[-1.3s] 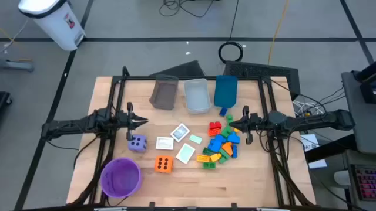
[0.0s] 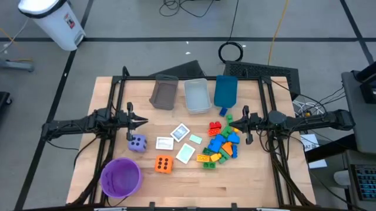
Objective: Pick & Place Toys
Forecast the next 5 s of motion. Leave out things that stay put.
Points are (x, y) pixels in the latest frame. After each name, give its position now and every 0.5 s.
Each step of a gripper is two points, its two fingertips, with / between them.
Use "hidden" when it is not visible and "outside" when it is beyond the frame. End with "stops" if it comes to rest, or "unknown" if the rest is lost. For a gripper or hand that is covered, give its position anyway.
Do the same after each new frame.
purple die: (137, 143) (137, 143) (137, 143) (137, 143) (137, 143) (137, 143) (137, 143) (137, 143) (137, 143) (141, 142) (149, 141)
robot's left gripper: (148, 119)/(148, 121) (148, 119)/(148, 121) (148, 119)/(148, 121) (148, 119)/(148, 121) (145, 115)/(145, 117) (140, 105)/(141, 107) (143, 97)/(144, 102) (152, 118)/(153, 127) (127, 132)/(134, 138) (132, 139)/(140, 144) (148, 135)/(154, 140)

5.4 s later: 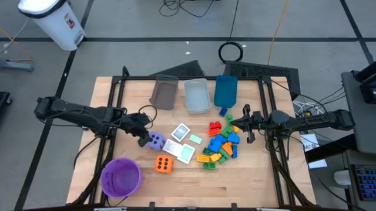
purple die: (156, 141) (159, 141) (162, 137) (164, 131) (165, 132) (169, 132) (172, 133) stops
robot's left gripper: (148, 133)/(152, 140) (147, 137)/(150, 146) (152, 135)/(155, 144) (154, 127)/(158, 136) (160, 131)/(163, 141) (164, 130)/(167, 139) (167, 130)/(170, 140) (167, 131)/(169, 141) (167, 129)/(170, 139) stops
robot's right gripper: (230, 123)/(230, 123) (230, 123)/(230, 123) (230, 123)/(230, 123) (230, 123)/(230, 123) (233, 120)/(233, 120) (218, 117)/(218, 113) (194, 130)/(195, 119) (182, 136)/(183, 126) (178, 139)/(178, 129) stops

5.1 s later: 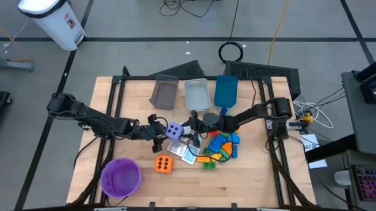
purple die: (175, 131) (179, 118) (186, 98) (191, 97) (195, 96) (198, 96) (198, 97) stops
robot's left gripper: (170, 127)/(172, 135) (174, 112)/(176, 120) (182, 90)/(184, 99) (192, 86)/(195, 94) (193, 88)/(196, 95) (191, 93)/(194, 99) (189, 95)/(192, 101) (188, 97)/(191, 103) (189, 96)/(191, 102) (181, 93)/(184, 100) (167, 122)/(168, 130)
robot's right gripper: (179, 136)/(179, 127) (184, 123)/(184, 114) (189, 105)/(191, 97) (193, 97)/(196, 89) (199, 97)/(202, 90) (203, 101)/(206, 93) (203, 101)/(206, 94) (205, 103)/(207, 95) (200, 103)/(203, 96) (196, 111)/(197, 103) (190, 134)/(190, 124)

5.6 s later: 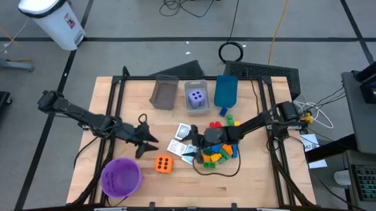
orange die: (164, 164) (164, 164) (164, 164) (165, 160) (168, 143) (168, 139) stops
white card box: (177, 147) (177, 147) (177, 147) (177, 147) (182, 136) (183, 133) stops
blue and white card box: (183, 132) (183, 132) (183, 132) (183, 132) (190, 125) (192, 124) stops
robot's left gripper: (159, 142)/(159, 149) (164, 153)/(162, 165) (167, 166)/(162, 182) (168, 174)/(164, 189) (173, 150)/(173, 165) (168, 138)/(169, 153) (163, 135)/(165, 149) (161, 133)/(162, 147) (160, 133)/(162, 146) (160, 132)/(161, 145) (160, 130)/(162, 143)
robot's right gripper: (181, 155)/(180, 142) (178, 151)/(177, 138) (181, 150)/(179, 137) (181, 150)/(179, 136) (181, 149)/(179, 136) (182, 147)/(181, 134) (181, 143)/(182, 130) (178, 143)/(179, 131) (177, 145)/(177, 133) (177, 146)/(177, 134) (176, 140)/(177, 128)

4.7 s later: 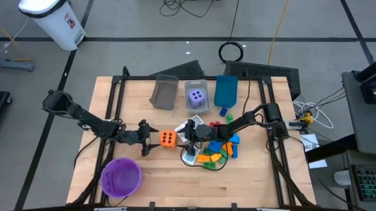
robot's left gripper: (159, 131)/(161, 144) (160, 130)/(162, 143) (161, 130)/(162, 143) (159, 129)/(161, 142) (158, 132)/(160, 145) (157, 136)/(158, 148) (159, 136)/(161, 149) (161, 135)/(163, 147) (163, 137)/(164, 146) (164, 136)/(165, 144) (164, 129)/(165, 137)
robot's right gripper: (176, 146)/(177, 133) (176, 145)/(177, 132) (180, 153)/(179, 141) (180, 153)/(179, 141) (179, 148)/(179, 135) (178, 146)/(177, 133) (176, 146)/(175, 134) (172, 148)/(170, 136) (172, 147)/(170, 137) (171, 146)/(170, 136) (172, 142)/(171, 132)

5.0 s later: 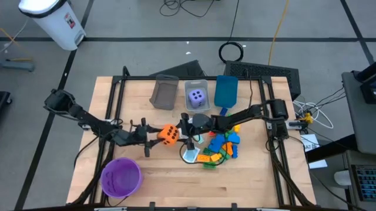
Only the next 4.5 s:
orange die: (169, 134) (174, 123) (180, 110) (187, 97) (195, 92) (198, 98) (199, 100) (198, 100) (196, 94) (195, 91)
robot's left gripper: (164, 129)/(165, 137) (172, 116)/(174, 125) (177, 101)/(179, 109) (184, 90)/(186, 97) (192, 89)/(195, 96) (193, 95)/(195, 101) (193, 95)/(196, 101) (191, 95)/(193, 101) (188, 92)/(192, 98) (185, 91)/(189, 97)
robot's right gripper: (172, 142)/(171, 132) (177, 131)/(176, 120) (181, 115)/(183, 105) (188, 102)/(190, 92) (198, 99)/(201, 90) (201, 104)/(203, 95) (201, 104)/(203, 95) (201, 106)/(203, 97) (201, 99)/(203, 91) (201, 100)/(203, 91)

